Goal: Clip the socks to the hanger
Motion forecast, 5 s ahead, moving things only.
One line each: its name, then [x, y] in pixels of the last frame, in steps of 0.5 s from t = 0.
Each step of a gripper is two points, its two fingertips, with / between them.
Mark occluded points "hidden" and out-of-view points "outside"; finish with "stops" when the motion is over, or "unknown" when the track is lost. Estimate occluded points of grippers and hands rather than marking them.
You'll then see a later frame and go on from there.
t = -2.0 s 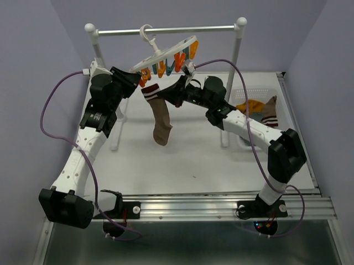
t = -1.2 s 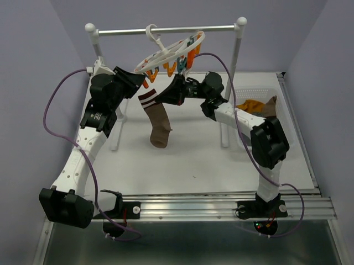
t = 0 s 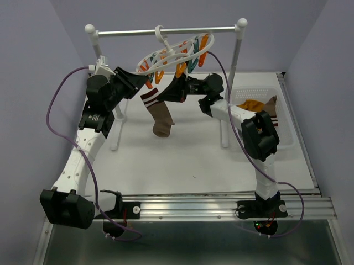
brown striped sock: [158, 112] [158, 107] [159, 103] [160, 103] [160, 103] [150, 103] [141, 99] [145, 88] [148, 82] [150, 84] [153, 84]
white round clip hanger: [175, 55] [175, 55] [174, 56] [173, 55] [172, 54] [170, 55] [170, 56] [174, 56] [179, 56] [182, 55] [184, 55]
robot's left gripper: [144, 80]/[148, 77] [145, 80]/[148, 77] [145, 81]/[148, 78] [147, 80]/[150, 77] [144, 85]/[152, 78] [138, 87]/[149, 79] [122, 101]/[137, 91] [111, 107]/[127, 96] [128, 96]/[143, 89] [148, 63]/[160, 61] [172, 67]/[183, 73]
robot's right gripper: [157, 97]/[157, 97] [156, 90]/[156, 90] [159, 87]/[159, 87] [158, 87]/[158, 87] [158, 86]/[158, 86] [159, 87]/[157, 83] [161, 95]/[165, 88] [173, 98]/[185, 90] [187, 95]/[204, 93] [183, 98]/[199, 96] [183, 98]/[198, 95]

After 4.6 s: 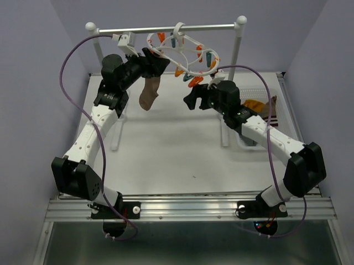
brown striped sock: [151, 84] [154, 84] [156, 83] [159, 83] [156, 83] [154, 82] stops
robot's left gripper: [157, 59]/[169, 60] [166, 69]/[180, 77] [144, 80]/[163, 85] [144, 80]/[163, 93] [157, 74]/[173, 89] [160, 64]/[177, 79] [160, 59]/[177, 73] [160, 57]/[176, 67] [164, 59]/[178, 69] [166, 59]/[176, 67] [165, 56]/[177, 64]
robot's right gripper: [183, 99]/[199, 96] [183, 98]/[198, 95] [195, 106]/[213, 104] [207, 118]/[225, 119] [210, 114]/[229, 115] [211, 112]/[230, 114] stops

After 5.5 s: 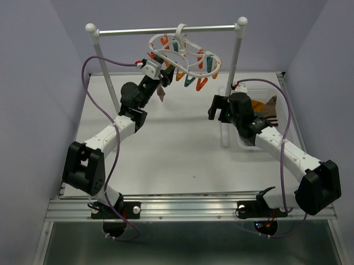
robot's left gripper: [166, 56]/[176, 62] [166, 56]/[175, 60] [170, 57]/[174, 59] [169, 59]/[172, 59] [165, 64]/[168, 63] stops
robot's right gripper: [209, 110]/[228, 112] [208, 110]/[226, 112] [207, 112]/[225, 113] [211, 110]/[229, 114] [242, 109]/[260, 118] [267, 110]/[286, 117] [263, 124]/[276, 130] [270, 116]/[270, 116] [251, 122]/[261, 126] [258, 128]/[264, 130] [262, 114]/[262, 114]

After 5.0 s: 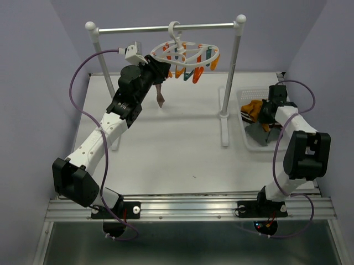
brown striped sock: [159, 82] [157, 83] [157, 82] [153, 83] [152, 83] [152, 84] [152, 84] [155, 85] [155, 85] [158, 84] [160, 84]
white round clip hanger: [185, 55] [185, 54] [183, 55] [181, 55] [177, 57] [177, 55] [178, 54] [179, 52] [181, 50] [183, 48] [186, 48]
gray sock: [258, 130] [259, 89] [262, 99] [258, 121] [259, 119] [259, 121] [259, 123] [259, 125] [259, 122] [257, 115] [250, 106]
robot's left gripper: [165, 64]/[169, 63] [165, 64]/[169, 63] [163, 63]/[166, 62] [162, 63]/[165, 62] [157, 65]/[161, 64] [156, 66]/[160, 65] [159, 66]/[163, 65] [162, 66]/[166, 65] [163, 65]/[167, 64] [167, 64]/[170, 63] [170, 63]/[173, 62]
robot's right gripper: [261, 122]/[261, 122] [268, 85]/[268, 85] [271, 95]/[271, 95] [266, 106]/[266, 107] [266, 97]/[277, 104] [262, 115]/[275, 103] [264, 130]/[267, 114] [259, 131]/[260, 118] [258, 125]/[259, 122] [261, 119]/[262, 118] [261, 113]/[261, 113]

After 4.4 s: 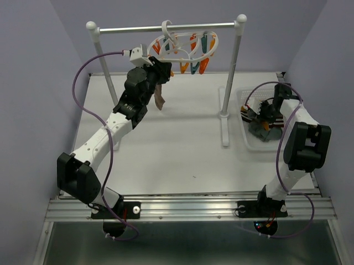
brown striped sock: [158, 84] [160, 84] [161, 84] [158, 84] [154, 87] [152, 95] [153, 92] stops
gray sock: [258, 116] [251, 107] [244, 99] [211, 101] [189, 102] [182, 105] [184, 103] [187, 101] [186, 110] [180, 98] [178, 97]
robot's left gripper: [166, 64]/[169, 63] [169, 63]/[173, 62] [171, 63]/[175, 62] [171, 63]/[175, 63] [174, 65]/[177, 65] [171, 64]/[175, 63] stops
robot's right gripper: [261, 121]/[262, 119] [261, 115]/[261, 114] [256, 87]/[256, 87] [219, 89]/[219, 89] [194, 93]/[194, 93] [181, 90]/[181, 90] [183, 81]/[183, 81] [189, 89]/[189, 89] [188, 101]/[188, 101] [178, 89]/[178, 89] [173, 84]/[173, 84]

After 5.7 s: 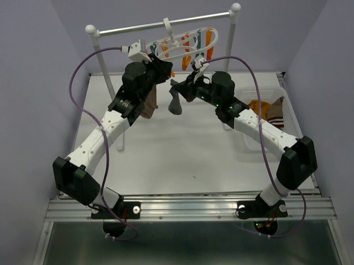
gray sock: [175, 99] [175, 98] [176, 97] [177, 96] [177, 97] [178, 98] [177, 97] [177, 95] [177, 94] [177, 94] [175, 91]
robot's right gripper: [173, 86]/[173, 86] [175, 85]/[175, 84] [175, 80]/[175, 80] [176, 80]/[176, 80] [176, 83]/[176, 83] [176, 83]/[176, 83] [176, 82]/[176, 82] [176, 81]/[176, 81] [177, 78]/[177, 78] [175, 79]/[175, 79] [173, 78]/[173, 78]

